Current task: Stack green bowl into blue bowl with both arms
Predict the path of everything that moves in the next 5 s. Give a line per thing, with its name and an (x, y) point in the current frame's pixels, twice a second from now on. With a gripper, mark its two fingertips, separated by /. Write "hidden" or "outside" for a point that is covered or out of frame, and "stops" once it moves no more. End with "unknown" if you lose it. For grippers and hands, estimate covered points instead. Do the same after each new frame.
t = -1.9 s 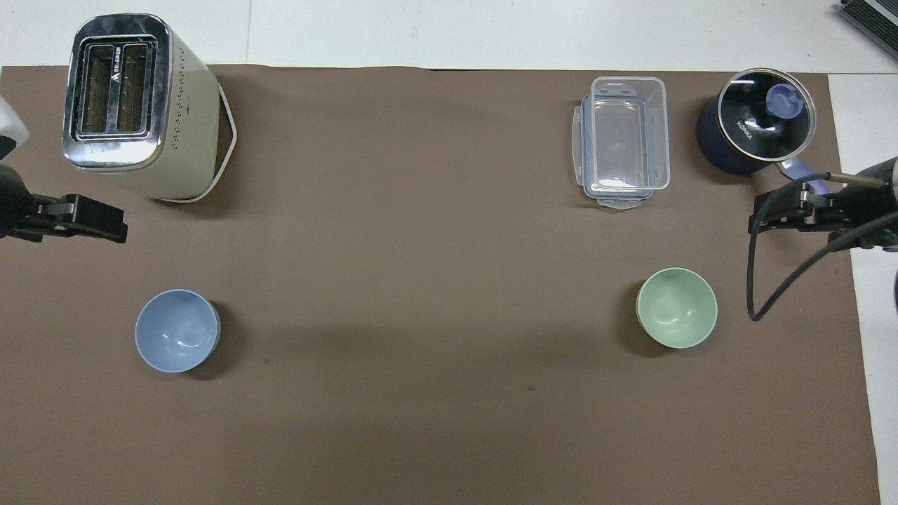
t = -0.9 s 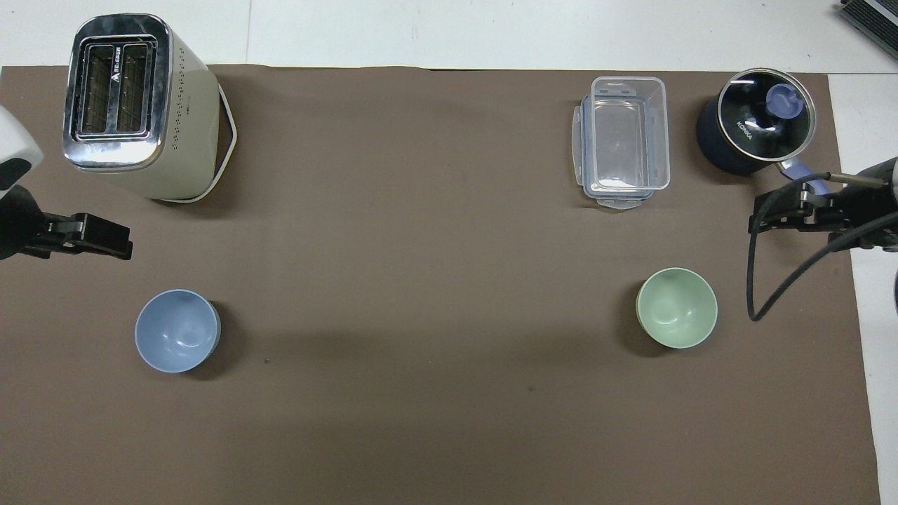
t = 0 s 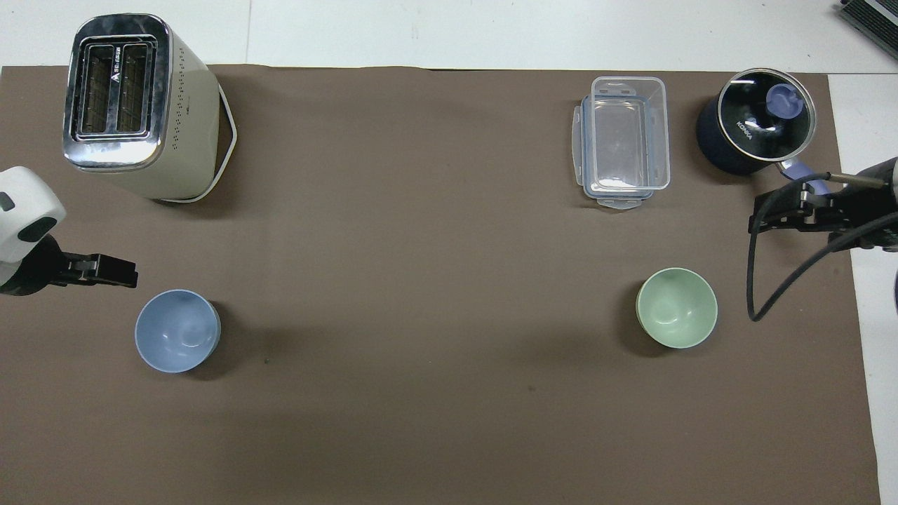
blue bowl: (177, 331) (177, 331) (177, 331) (178, 330) (180, 333) (162, 327) (167, 318) (234, 308) (335, 311) (398, 330) (409, 341)
robot's left gripper: (129, 278)/(63, 277) (141, 297)/(84, 298) (160, 323)/(111, 327) (178, 345)/(141, 347) (164, 342)/(160, 342) (137, 330)/(134, 330) (128, 323)/(125, 324) (205, 310)/(201, 310) (311, 310)/(307, 310) (378, 344)/(374, 345) (399, 342)/(365, 350)

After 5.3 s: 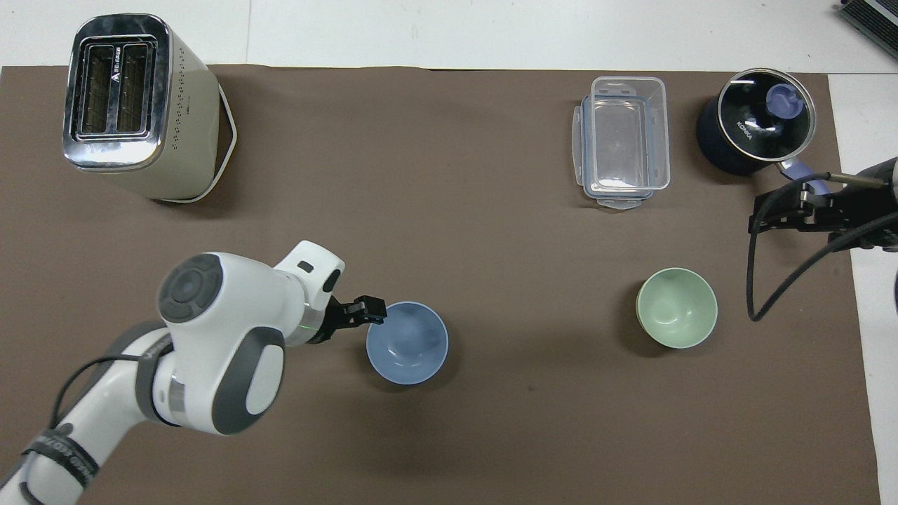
robot's left gripper: (370, 309)/(322, 324) (261, 254)/(205, 265) (189, 226)/(121, 227) (145, 233)/(71, 235) (143, 243)/(66, 246) (133, 233)/(55, 236) stops
robot's right gripper: (829, 241)/(754, 225) (829, 241)/(754, 225) (829, 241)/(754, 225) (829, 241)/(754, 225) (832, 242)/(756, 225) (822, 251)/(750, 241) (780, 278)/(721, 273) (739, 300)/(688, 298) (732, 305)/(686, 304) (727, 308)/(692, 308) (711, 304)/(706, 304)

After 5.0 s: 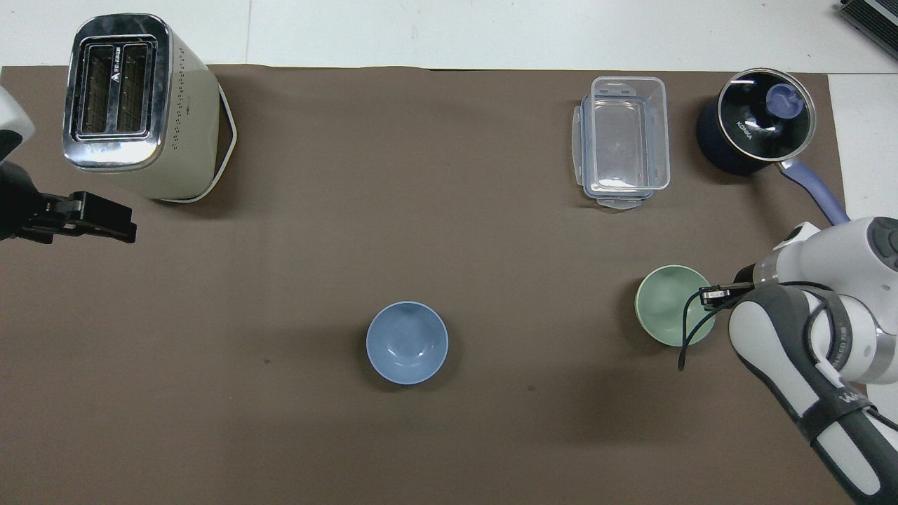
green bowl: (675, 304) (668, 303) (527, 313) (446, 322) (407, 338) stops
robot's right gripper: (710, 304)/(707, 304) (671, 301)/(668, 301) (568, 309)/(566, 309) (486, 321)/(484, 321) (448, 339)/(446, 339) (449, 343)/(447, 343) (448, 340)/(446, 340) (449, 341)/(446, 341) (452, 340)/(443, 340) (486, 312)/(439, 309) (607, 266)/(549, 253)

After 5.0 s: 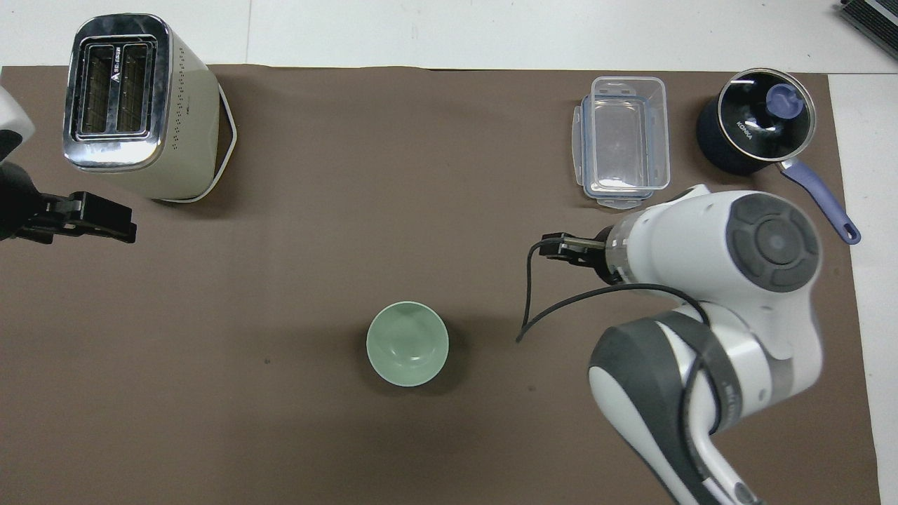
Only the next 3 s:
robot's right gripper: (612, 264)/(553, 251) (670, 244)/(608, 226) (768, 226)/(694, 212) (841, 234)/(760, 222) (844, 237)/(762, 225) (840, 246)/(759, 234) (835, 254)/(753, 243)

